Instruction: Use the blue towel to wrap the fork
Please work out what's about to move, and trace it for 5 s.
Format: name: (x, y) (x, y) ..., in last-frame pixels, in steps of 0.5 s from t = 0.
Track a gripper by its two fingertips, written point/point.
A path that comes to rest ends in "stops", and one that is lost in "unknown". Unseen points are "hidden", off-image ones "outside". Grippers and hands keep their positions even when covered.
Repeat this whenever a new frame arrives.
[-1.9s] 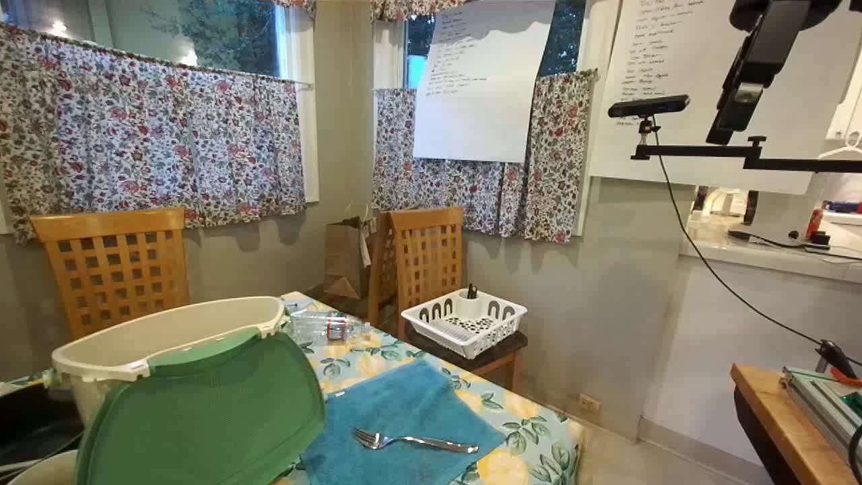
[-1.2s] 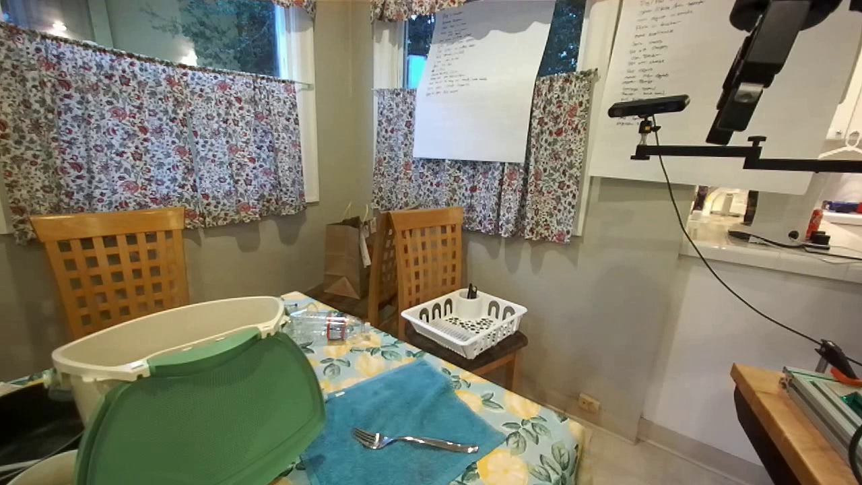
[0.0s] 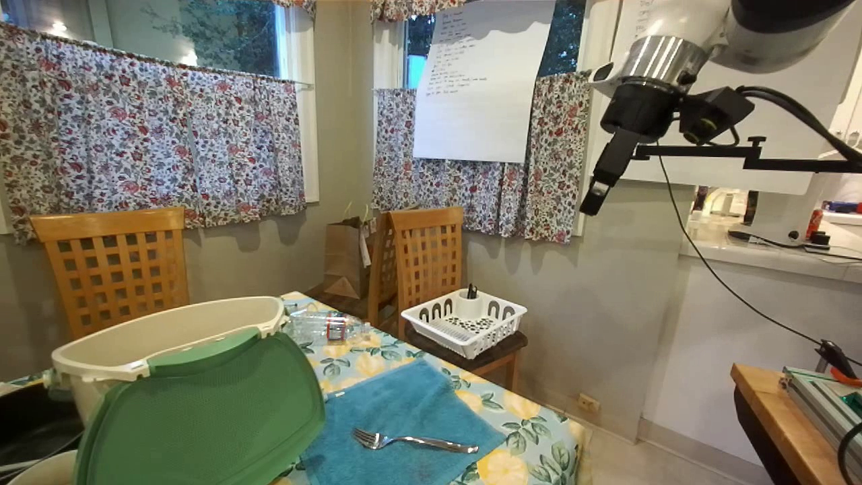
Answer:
gripper: (586, 212)/(587, 210) (573, 239)/(578, 241) (573, 237)/(578, 239) (563, 270)/(568, 279) (524, 293)/(526, 310) (491, 313)/(495, 334) (466, 340)/(470, 363) (464, 361)/(469, 386) (479, 343)/(471, 360) (473, 342)/(464, 353) (484, 338)/(468, 349)

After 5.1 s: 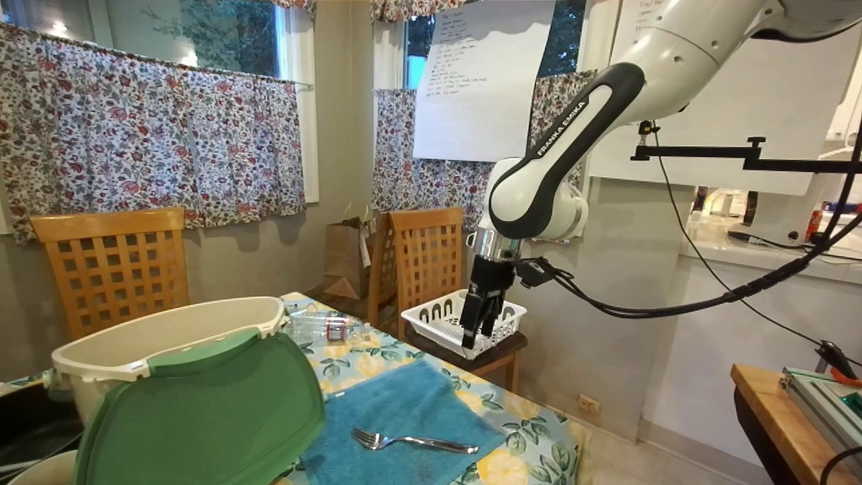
gripper: (485, 337)/(468, 348) (477, 328)/(453, 338) (459, 335)/(431, 344) (449, 345)/(418, 353) (440, 350)/(407, 355) (431, 358)/(401, 363) (419, 361)/(406, 362) (409, 362)/(407, 362) (385, 355)/(383, 356) (368, 382)/(366, 383) (379, 413)/(377, 414)

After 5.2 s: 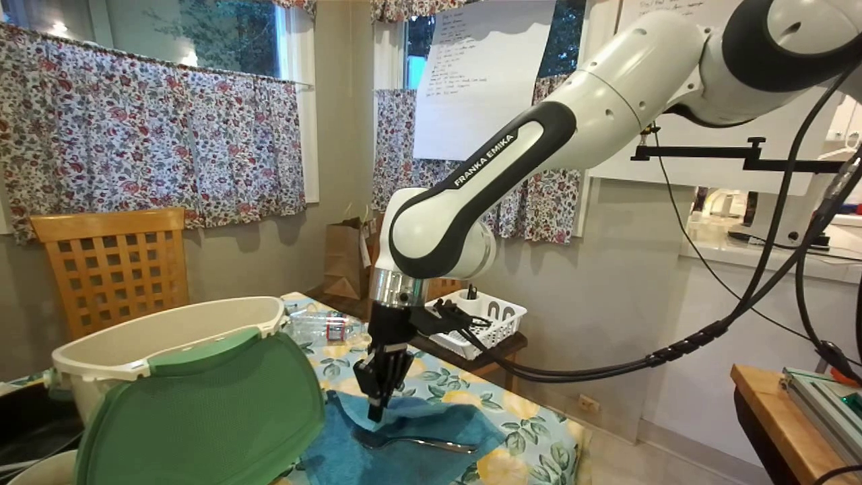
gripper: (377, 418)/(375, 419) (361, 432)/(359, 434) (355, 453)/(353, 455) (360, 473)/(358, 475) (359, 484)/outside (360, 466)/outside (370, 414)/(340, 438) (375, 414)/(359, 431) (367, 435)/(363, 439) (375, 442)/(375, 443) (384, 437)/(383, 437)

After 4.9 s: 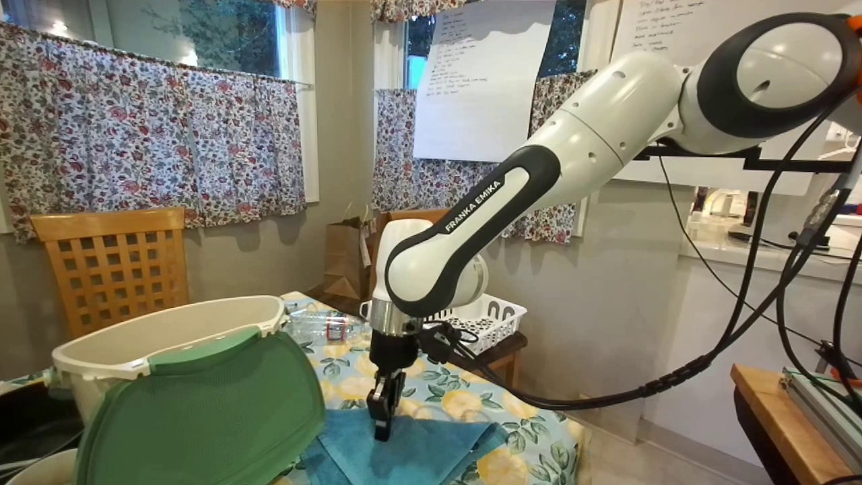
blue towel: (396, 451) (401, 448) (407, 445) (412, 441) stops
gripper: (382, 438)/(382, 439) (392, 433)/(392, 433) (407, 427)/(407, 427) (424, 423)/(423, 423) (413, 393)/(408, 400) (406, 356)/(391, 373) (401, 353)/(382, 374) (388, 354)/(369, 376) (369, 364)/(348, 386) (362, 376)/(342, 397) (348, 392)/(338, 401)

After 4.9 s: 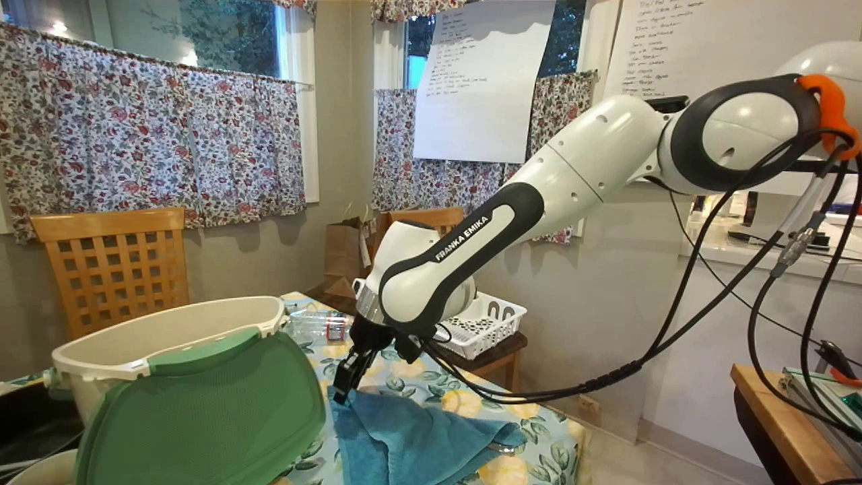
blue towel: (414, 441) (412, 440) (409, 438) (415, 439) (425, 442) (436, 446) (447, 449) (452, 449) stops
metal fork: (457, 438) (457, 438) (457, 438) (458, 438) (467, 440) (478, 442) (488, 445) (494, 445) stops
gripper: (351, 389)/(338, 402) (341, 400)/(340, 401) (336, 388)/(335, 389) (360, 396)/(359, 397) (405, 403)/(404, 404) (449, 416)/(449, 417) (486, 429)/(486, 431) (499, 430)/(499, 431) (508, 426)/(509, 432) (506, 414)/(508, 439) (507, 399)/(512, 433)

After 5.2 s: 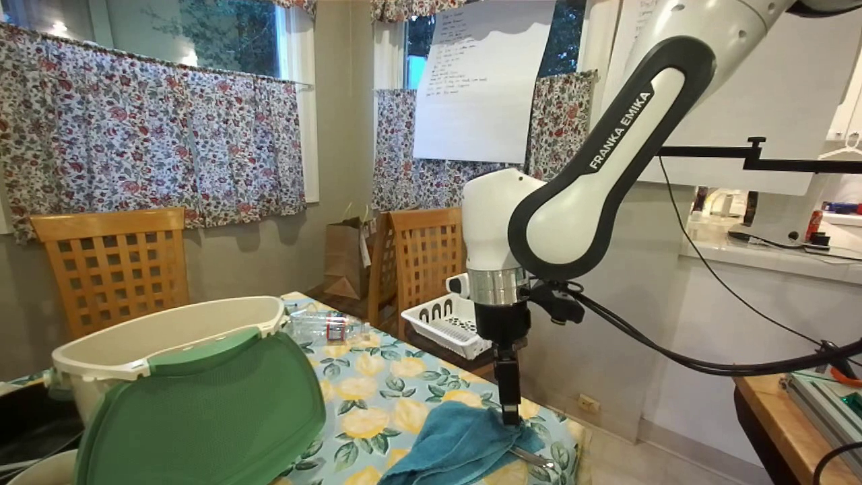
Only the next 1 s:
gripper: (506, 390)/(510, 423) (487, 362)/(488, 393) (478, 341)/(477, 370)

